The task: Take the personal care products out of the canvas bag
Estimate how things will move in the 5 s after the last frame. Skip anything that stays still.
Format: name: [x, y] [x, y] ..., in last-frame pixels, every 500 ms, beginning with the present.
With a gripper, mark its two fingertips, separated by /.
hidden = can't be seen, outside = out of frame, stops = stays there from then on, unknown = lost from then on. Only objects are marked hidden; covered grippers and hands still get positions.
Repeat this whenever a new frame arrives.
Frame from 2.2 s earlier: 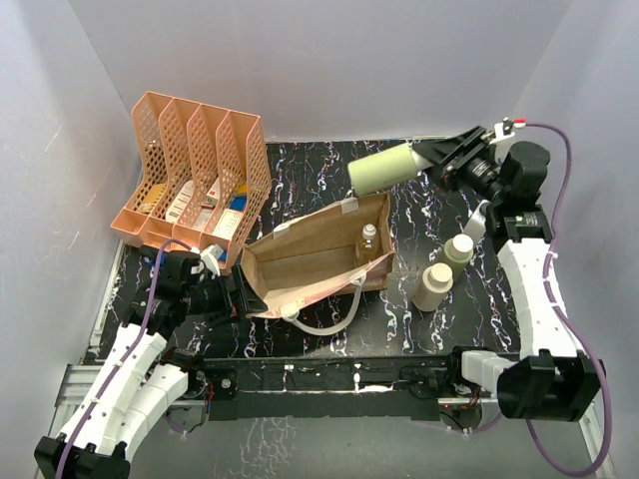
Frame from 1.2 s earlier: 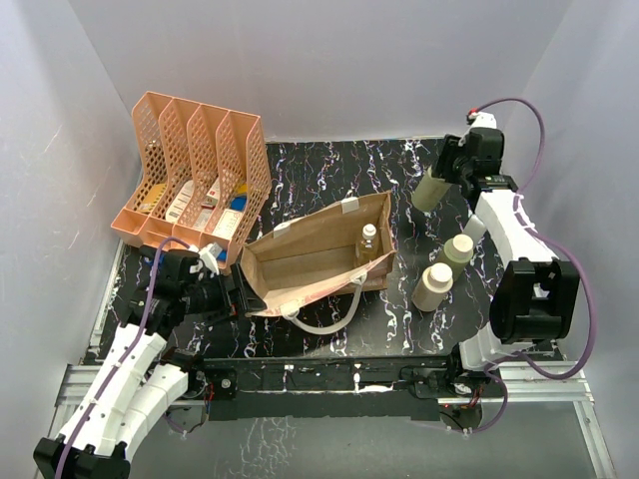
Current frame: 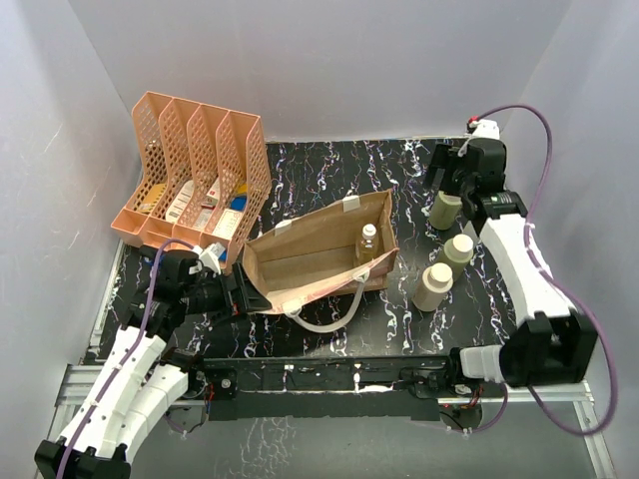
clear bottle with white cap: [366, 249] [366, 249] [366, 249] [366, 249] [366, 249] [366, 249] [363, 250] [354, 250] [343, 247] [345, 226] [373, 188]
robot's right gripper: [425, 173]/[461, 179] [330, 211]/[361, 201] [343, 244]/[378, 236] [355, 248]/[391, 242] [351, 240]/[386, 234] [353, 244]/[379, 239] [354, 245]/[375, 241] [344, 245]/[363, 243] [339, 232]/[355, 236] [347, 213]/[359, 221] [384, 159]/[393, 169]

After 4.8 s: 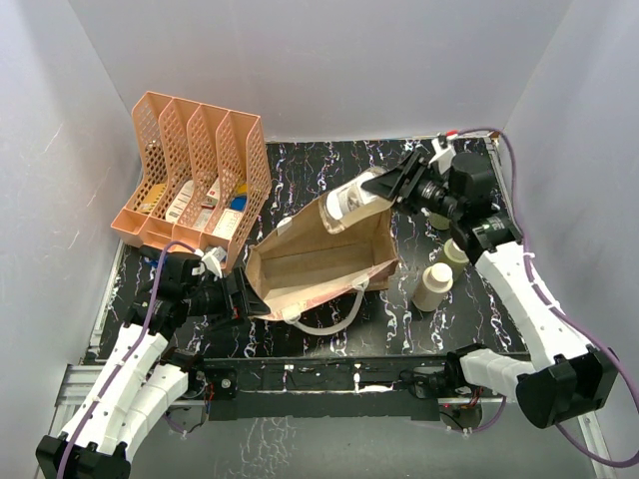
clear bottle with white cap: [355, 201] [407, 163] [420, 204] [420, 213] [422, 222] stops
brown canvas bag: [323, 260] [322, 262] [321, 277] [322, 288] [325, 289] [322, 275] [318, 244] stops
robot's left gripper: [243, 320]/[269, 309] [241, 320]/[268, 309] [244, 334]/[268, 325] [246, 349]/[268, 341] [243, 313]/[267, 303] [239, 276]/[266, 264] [235, 234]/[266, 222] [215, 208]/[251, 200] [210, 176]/[249, 172] [181, 164]/[224, 162] [166, 171]/[214, 174]
robot's right gripper: [364, 184]/[374, 193] [418, 135]/[431, 144] [421, 188]/[441, 191] [411, 199]/[431, 200] [414, 207]/[434, 207] [414, 214]/[433, 214] [412, 211]/[437, 212] [410, 201]/[447, 202] [389, 178]/[429, 173] [425, 171]/[470, 161] [452, 178]/[502, 169]

